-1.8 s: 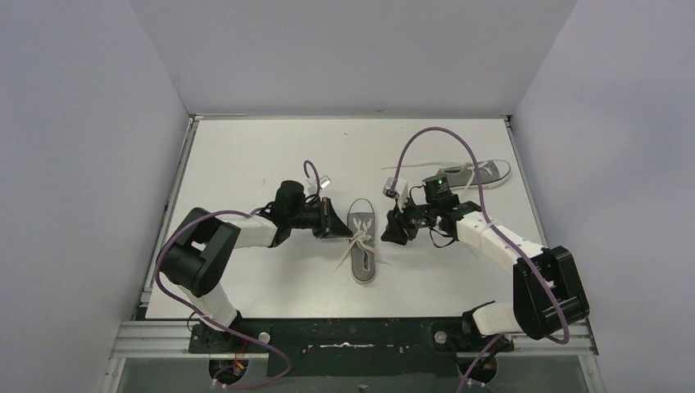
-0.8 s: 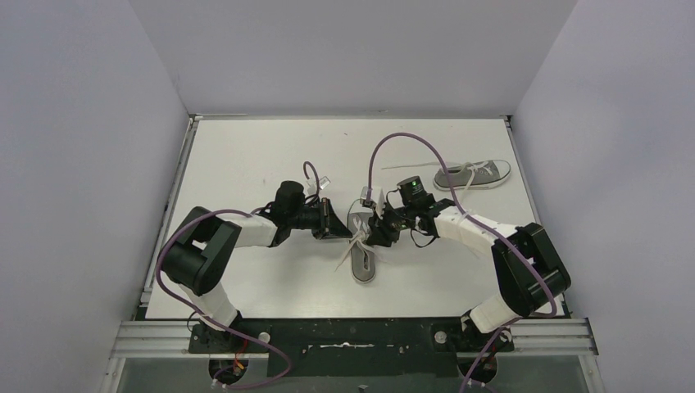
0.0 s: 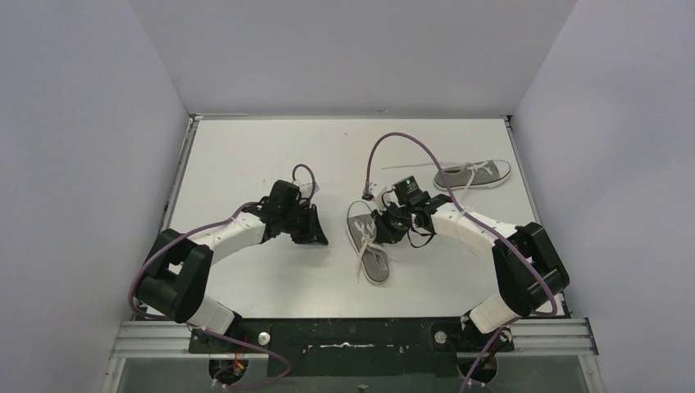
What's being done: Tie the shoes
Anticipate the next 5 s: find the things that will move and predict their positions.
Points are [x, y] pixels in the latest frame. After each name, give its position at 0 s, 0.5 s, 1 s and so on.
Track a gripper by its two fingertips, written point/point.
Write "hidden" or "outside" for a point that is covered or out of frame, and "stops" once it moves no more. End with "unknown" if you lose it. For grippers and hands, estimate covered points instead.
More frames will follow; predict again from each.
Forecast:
robot's left gripper: [327, 243]/[328, 243] [343, 237]/[352, 238] [359, 236]/[364, 241] [364, 242]/[365, 243] [360, 241]/[361, 242] [358, 240]/[362, 239] [353, 239]/[363, 243] [361, 245]/[363, 247] [353, 249]/[354, 250] [342, 261]/[343, 261] [341, 262]/[342, 262]
robot's right gripper: [378, 239]/[380, 238] [379, 240]/[380, 239] [377, 242]/[379, 241] [377, 243]/[378, 242] [376, 243]/[378, 242] [377, 243]/[379, 241] [377, 243]/[379, 242] [377, 243]/[379, 242] [379, 243]/[380, 242] [397, 247]/[399, 247] [398, 248]/[400, 249]

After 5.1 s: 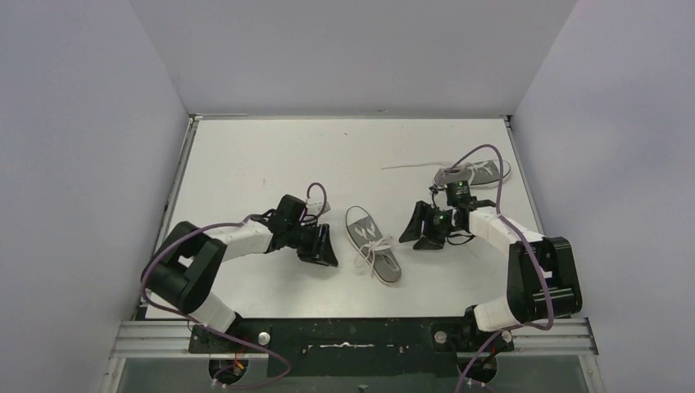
grey sneaker with white laces: [372, 246] [372, 246] [354, 222] [327, 204] [302, 188] stops
grey sneaker with white laces: [472, 175] [472, 175] [472, 175] [472, 175] [472, 175] [472, 175] [464, 181] [424, 231] [397, 264] stops
robot's left gripper: [329, 263]/[337, 264] [280, 223]/[308, 225] [240, 241]/[270, 236] [203, 252]/[236, 256] [211, 256]/[244, 260] [240, 256]/[263, 258] [241, 255]/[264, 257] [272, 257]/[295, 255] [332, 247]/[350, 263] [371, 253]/[378, 269] [382, 263]/[385, 272]
robot's right gripper: [399, 241]/[414, 247] [374, 251]/[402, 250] [343, 232]/[358, 228] [282, 185]/[313, 183] [402, 145]/[434, 156] [475, 157]/[498, 177] [457, 175]/[474, 188] [389, 241]/[413, 242] [407, 218]/[437, 226] [432, 244]/[460, 262] [434, 248]/[459, 264]

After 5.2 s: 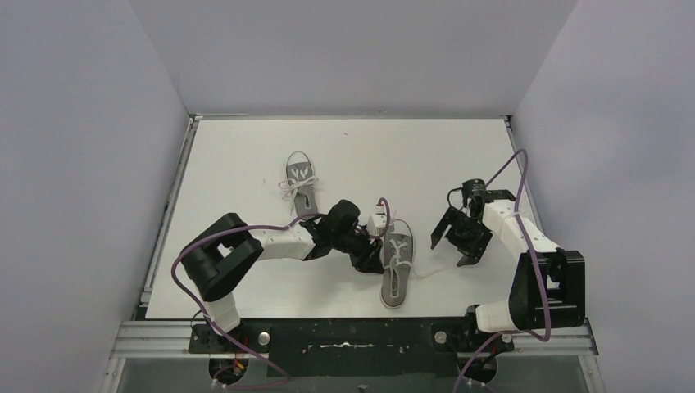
robot's left gripper: [382, 266]/[384, 271] [377, 271]/[378, 274] [379, 266]/[379, 266] [390, 258]/[390, 259] [383, 262]/[386, 265] [346, 251]/[355, 258] [300, 254]/[310, 258] [287, 263]/[298, 266] [292, 270]/[303, 273] [302, 269]/[316, 275] [340, 245]/[349, 253]
robot's right gripper: [433, 248]/[458, 264] [443, 260]/[460, 272] [420, 219]/[447, 219] [440, 231]/[465, 243] [455, 255]/[470, 264] [438, 212]/[440, 212] [327, 242]/[329, 241] [347, 229]/[367, 227] [372, 226]/[389, 225] [375, 225]/[377, 225] [404, 177]/[406, 177]

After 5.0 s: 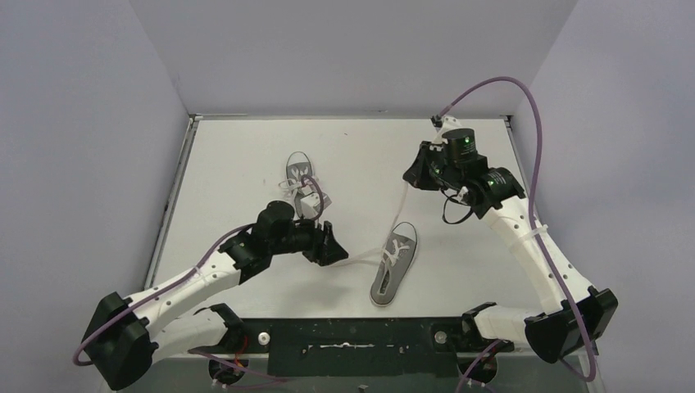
robot's left gripper: [338, 247]/[347, 254] [369, 242]/[377, 253] [383, 251]/[387, 257] [387, 248]/[387, 248] [386, 250]/[387, 250] [385, 251]/[386, 252] [384, 253]/[386, 256] [383, 261]/[388, 266] [387, 259]/[388, 261] stops
robot's right gripper: [403, 177]/[406, 177] [405, 195]/[407, 195] [402, 198]/[405, 198] [386, 229]/[387, 229] [381, 255]/[382, 255] [385, 265]/[386, 265] [385, 252]/[387, 252] [383, 248]/[384, 249] [383, 251]/[385, 252] [387, 246]/[397, 250] [376, 235]/[390, 241]

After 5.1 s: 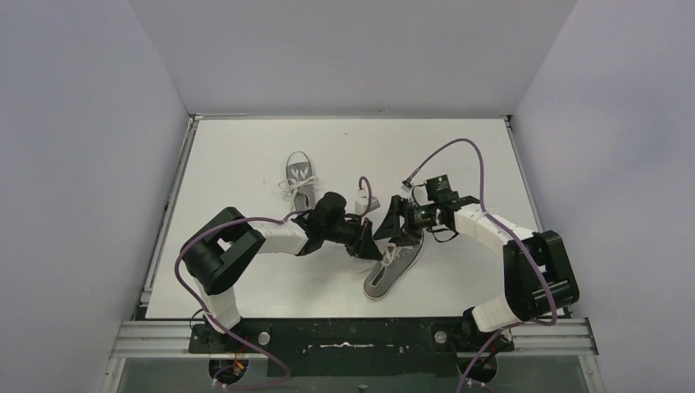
robot's left gripper: [382, 257]/[383, 257] [384, 248]/[385, 248] [389, 252]/[390, 252] [390, 254]/[391, 255] [390, 257]/[391, 257] [387, 259]/[387, 260] [390, 260]/[390, 261] [389, 260]/[391, 262] [372, 262]/[379, 271] [374, 270]/[376, 274] [361, 272]/[362, 273]
robot's right gripper: [374, 237]/[387, 243] [369, 238]/[378, 246] [383, 232]/[398, 236] [399, 252]/[406, 254] [386, 247]/[392, 249] [381, 247]/[388, 252] [389, 247]/[390, 248] [409, 256]/[411, 256] [416, 250]/[419, 250] [427, 247]/[430, 248] [441, 237]/[443, 238]

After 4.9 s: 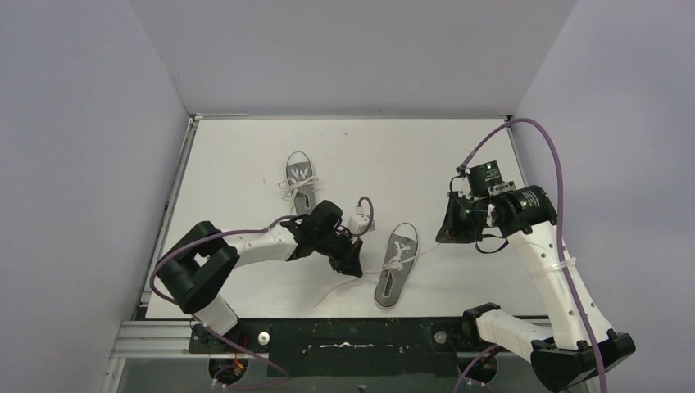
robot's left gripper: [362, 274]/[362, 275] [354, 275]/[355, 276] [373, 295]/[373, 296] [399, 299]/[399, 300] [374, 313]/[374, 314] [358, 304]/[359, 305] [351, 274]/[352, 275] [345, 261]/[346, 262] [337, 266]/[338, 266] [331, 268]/[332, 269] [327, 265]/[332, 267]
robot's right gripper: [439, 238]/[441, 239] [438, 218]/[441, 219] [384, 199]/[385, 200] [360, 194]/[362, 194] [365, 176]/[367, 176] [376, 170]/[377, 170] [409, 194]/[411, 195] [439, 235]/[442, 235] [498, 278]/[500, 280] [510, 287]/[511, 289] [498, 275]/[500, 277]

